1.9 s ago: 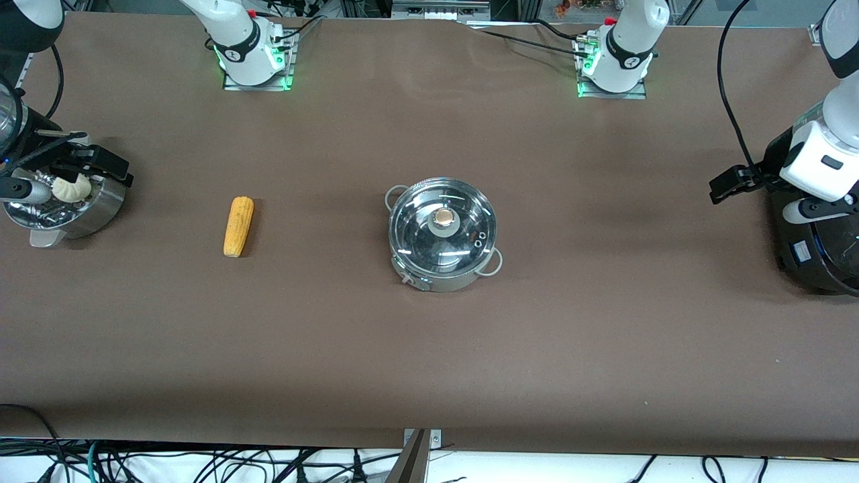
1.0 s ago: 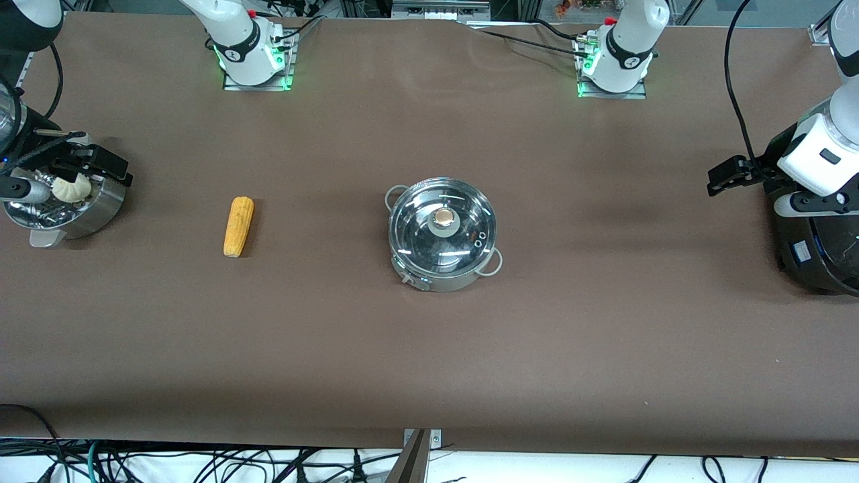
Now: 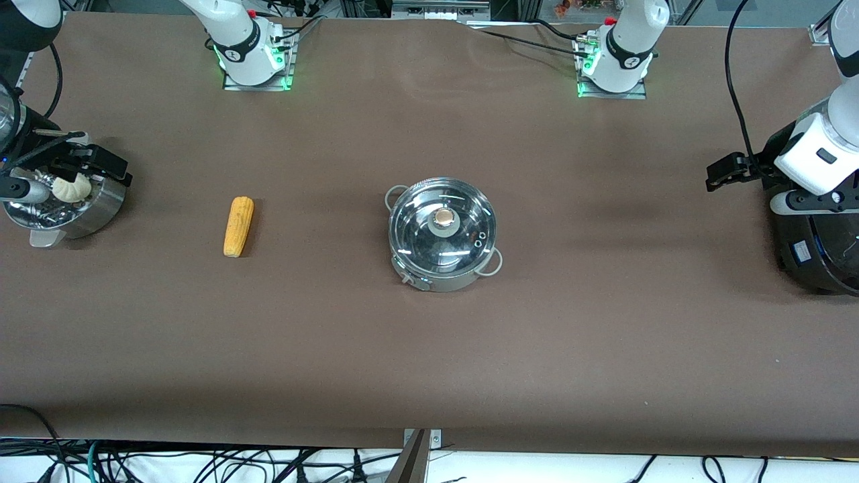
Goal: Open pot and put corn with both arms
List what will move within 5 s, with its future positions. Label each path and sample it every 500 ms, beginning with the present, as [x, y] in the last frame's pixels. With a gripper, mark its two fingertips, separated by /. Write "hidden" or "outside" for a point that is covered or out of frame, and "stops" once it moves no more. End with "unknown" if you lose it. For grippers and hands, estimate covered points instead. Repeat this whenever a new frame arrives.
robot's left gripper: [709, 186]/[762, 184] [709, 186]/[762, 184] [709, 186]/[761, 184] [706, 185]/[758, 185] [676, 183]/[723, 185] [541, 183]/[587, 182] [450, 220]/[492, 212] [425, 224]/[464, 214] [420, 225]/[455, 216] [422, 228]/[456, 220] [431, 229]/[454, 224]
robot's right gripper: [77, 178]/[127, 182] [78, 178]/[128, 182] [77, 178]/[127, 182] [77, 178]/[127, 182] [77, 178]/[127, 182] [79, 178]/[129, 182] [121, 192]/[167, 195] [172, 226]/[211, 232] [212, 223]/[246, 231] [225, 216]/[258, 223] [227, 215]/[257, 221]

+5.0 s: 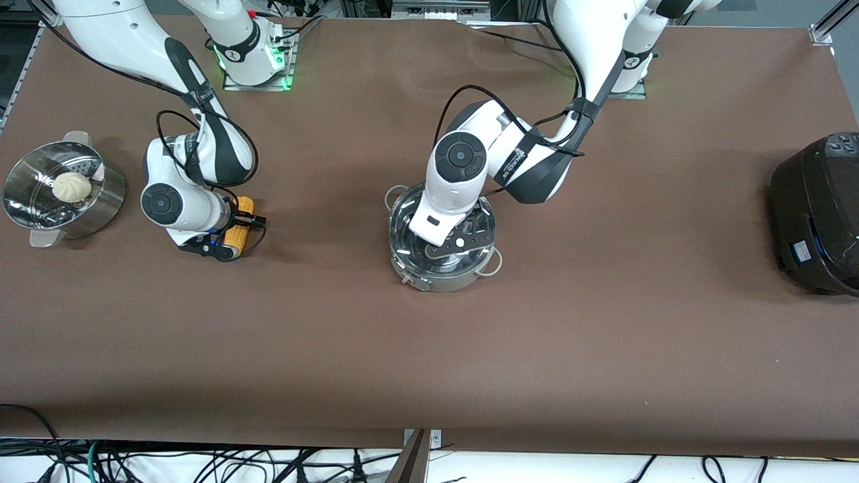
yellow corn cob: [239, 227] [231, 225] [237, 224] [256, 223] [318, 227] [398, 232] [438, 232] stops
glass pot lid with knob: [443, 225] [443, 225] [480, 229] [545, 236] [593, 237] [633, 235] [651, 235] stops
robot's left gripper: [430, 229]/[454, 224] [433, 229]/[453, 225] [444, 215]/[465, 210] [522, 236]/[545, 233] [648, 229]/[670, 230] [653, 232]/[671, 232] [651, 235]/[669, 235] [671, 237]/[709, 237] [736, 207]/[785, 205] [764, 187]/[819, 181] [746, 187]/[797, 178]
robot's right gripper: [226, 215]/[257, 222] [230, 214]/[247, 217] [209, 220]/[224, 223] [236, 214]/[251, 215] [326, 216]/[341, 216] [420, 225]/[434, 227] [439, 220]/[452, 222] [437, 221]/[450, 223] [429, 221]/[458, 226] [381, 226]/[420, 235] [282, 221]/[326, 232]

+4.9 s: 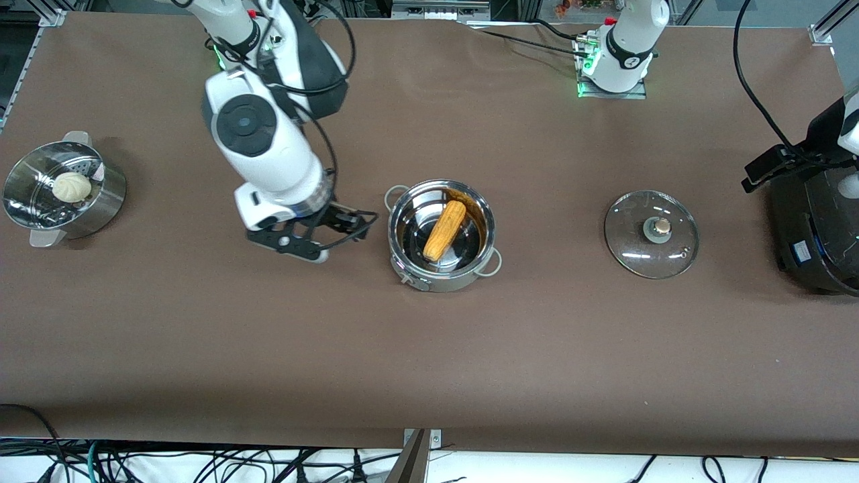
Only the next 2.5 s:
robot's right gripper: [310, 223]/[352, 236] [175, 210]/[225, 214] [87, 198]/[137, 195] [54, 168]/[107, 163] [57, 163]/[111, 162] [61, 168]/[115, 167]

